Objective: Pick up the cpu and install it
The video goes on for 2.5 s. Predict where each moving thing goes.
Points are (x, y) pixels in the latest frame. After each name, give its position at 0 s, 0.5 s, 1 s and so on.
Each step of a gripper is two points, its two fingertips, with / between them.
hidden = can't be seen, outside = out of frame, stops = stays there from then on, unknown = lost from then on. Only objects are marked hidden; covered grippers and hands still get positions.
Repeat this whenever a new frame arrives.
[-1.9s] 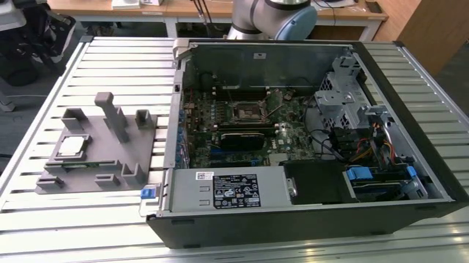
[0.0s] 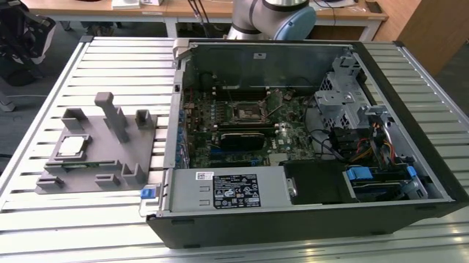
gripper: (51, 84)/(50, 84) (51, 85)/(50, 85) (52, 86)/(50, 86) (52, 87)/(51, 86) (51, 89)/(49, 89) (45, 92)/(44, 92)

